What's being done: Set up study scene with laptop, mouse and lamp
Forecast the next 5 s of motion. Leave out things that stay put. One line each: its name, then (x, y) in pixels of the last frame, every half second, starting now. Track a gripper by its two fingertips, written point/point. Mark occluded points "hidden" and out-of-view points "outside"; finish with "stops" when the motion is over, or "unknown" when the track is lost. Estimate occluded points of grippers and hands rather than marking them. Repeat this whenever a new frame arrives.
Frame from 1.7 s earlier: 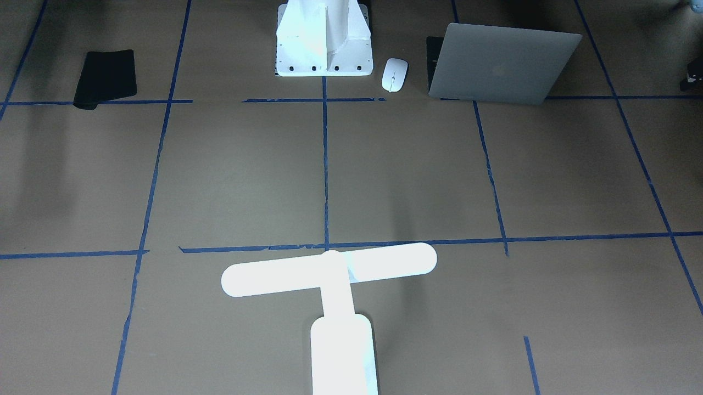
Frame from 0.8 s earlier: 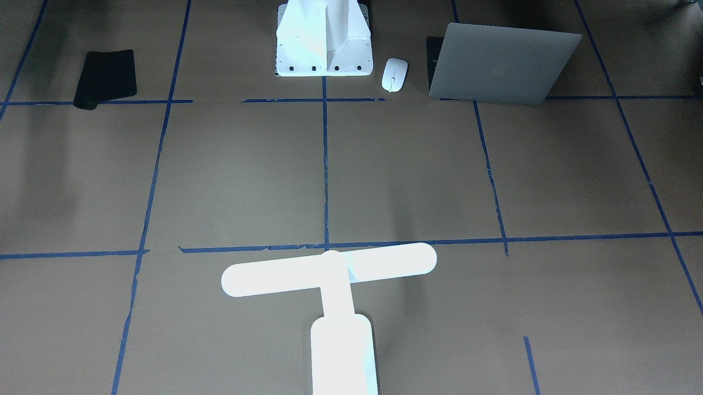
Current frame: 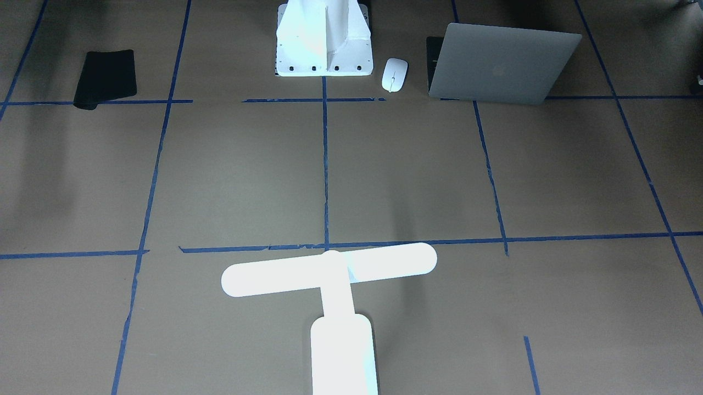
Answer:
silver laptop: (501, 64) (501, 64) (501, 64) (501, 64) (501, 64) (501, 64) (501, 64) (501, 64) (501, 64) (501, 64) (513, 80)
robot's left gripper: outside/(688, 92) (680, 85)/(647, 86) (622, 53)/(592, 62) (565, 32)/(541, 52) (550, 13)/(530, 36) (544, 11)/(529, 38) (528, 12)/(515, 41) (523, 19)/(511, 47) (518, 28)/(508, 56) (514, 36)/(507, 59) (512, 54)/(512, 56)

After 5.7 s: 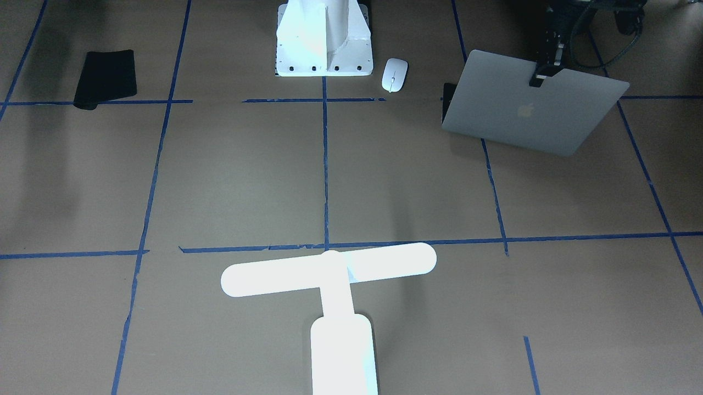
silver laptop: (531, 103) (481, 133) (431, 164) (382, 194) (371, 197) (361, 201) (358, 206) (361, 213) (363, 217) stops
robot's left gripper: (535, 83)/(535, 85) (492, 134)/(492, 136) (434, 168)/(434, 171) (371, 183)/(371, 185) (348, 189)/(348, 191) (353, 198)/(353, 200) (350, 198)/(350, 201) (354, 205)/(354, 207) (359, 215)/(359, 217) (363, 215)/(364, 227) (356, 187)/(351, 223)

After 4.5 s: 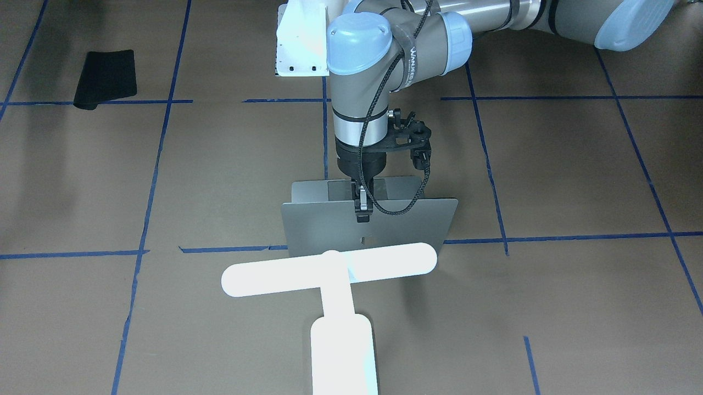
black mouse pad: (107, 77) (107, 77) (107, 77) (107, 77) (107, 77) (107, 77) (107, 77) (111, 77) (136, 88) (169, 110) (195, 146)
robot's left gripper: (363, 214)/(364, 228) (356, 186)/(351, 222) (368, 155)/(359, 189) (379, 128)/(367, 157) (385, 111)/(369, 138) (390, 92)/(367, 113) (384, 80)/(358, 97) (383, 73)/(357, 87) (384, 73)/(358, 88) (385, 74)/(360, 89) (392, 70)/(367, 85)
robot's right gripper: outside outside outside (28, 115)/outside (76, 112)/(44, 109) (90, 102)/(61, 99) (94, 97)/(66, 94) (91, 96)/(78, 94) (110, 102)/(109, 102) (145, 127)/(145, 127) (183, 185)/(182, 185)

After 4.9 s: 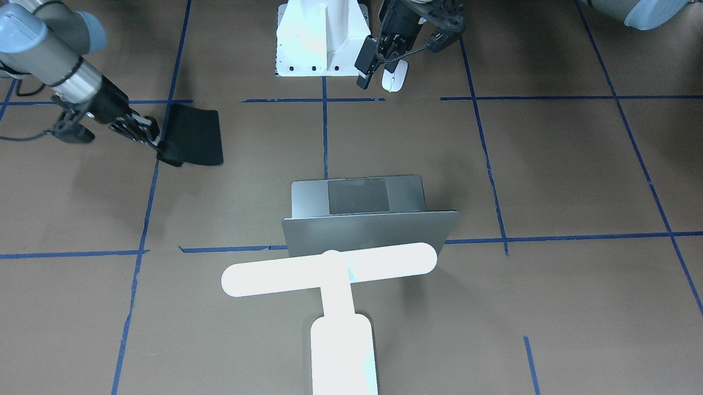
black mouse pad: (191, 136) (205, 169) (220, 202) (234, 234) stops
robot's left gripper: (390, 72)/(364, 86) (394, 70)/(369, 85) (398, 71)/(373, 86) (423, 74)/(391, 83) (441, 68)/(405, 69) (428, 59)/(394, 55) (419, 62)/(386, 55) (415, 71)/(385, 62) (412, 74)/(382, 66) (412, 76)/(382, 68) (407, 78)/(377, 70)
robot's right gripper: (174, 166)/(173, 166) (200, 230)/(199, 230) (206, 251)/(205, 251) (206, 241)/(185, 235) (189, 229)/(161, 221) (176, 219)/(149, 211) (167, 207)/(141, 201) (139, 205)/(114, 198) (132, 203)/(107, 196) stops

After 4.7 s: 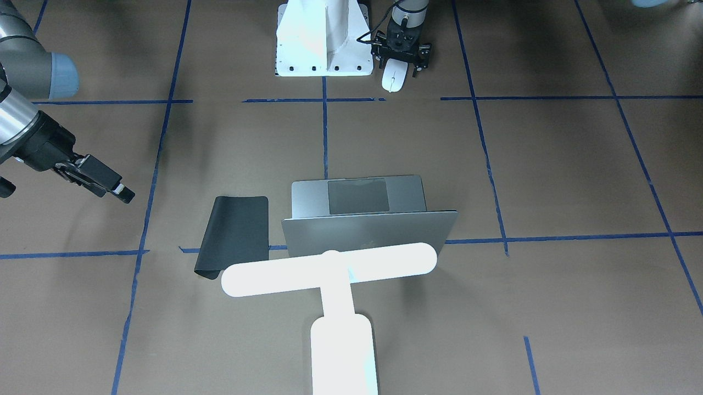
white computer mouse: (394, 75) (392, 73) (390, 72) (380, 75) (351, 87) (322, 98) (285, 136) (248, 175) (221, 207) (218, 224) (227, 235)
robot's left gripper: (412, 76)/(381, 68) (404, 79)/(376, 71) (402, 80)/(382, 74) (396, 78)/(374, 72) (371, 80)/(348, 73) (335, 105)/(311, 98) (287, 138)/(261, 134) (251, 177)/(224, 174) (233, 207)/(205, 204) (234, 228)/(205, 227) (246, 242)/(218, 242)
robot's right gripper: (130, 198)/(105, 192) (131, 198)/(106, 192) (131, 198)/(106, 192) (128, 196)/(103, 191) (87, 187)/(63, 183) (48, 180)/(24, 177) (40, 178)/(16, 175) (39, 182)/(16, 178) (41, 185)/(17, 180) (46, 188)/(22, 183) (47, 188)/(23, 183)

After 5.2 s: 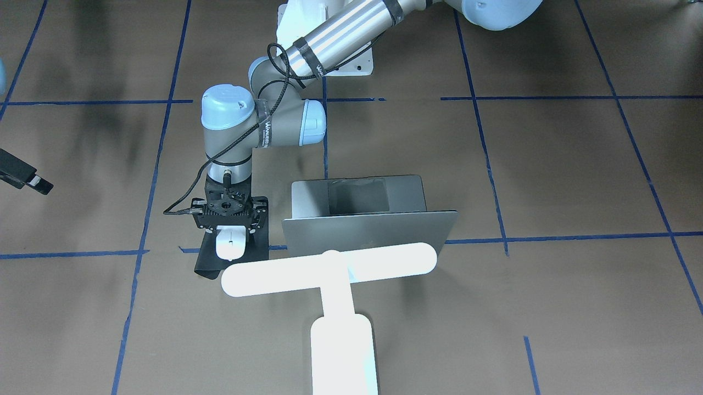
robot's left gripper: (245, 241)/(217, 240) (242, 237)/(214, 237) (241, 233)/(212, 232) (243, 229)/(203, 228) (218, 217)/(172, 213) (221, 183)/(172, 178) (277, 161)/(230, 151) (377, 157)/(333, 143) (500, 177)/(454, 159) (669, 186)/(617, 168) outside
robot's right gripper: (48, 188)/(24, 183) (49, 188)/(25, 183) (49, 188)/(25, 183) (49, 188)/(24, 182) (45, 187)/(21, 182) (17, 187)/outside outside outside outside outside outside

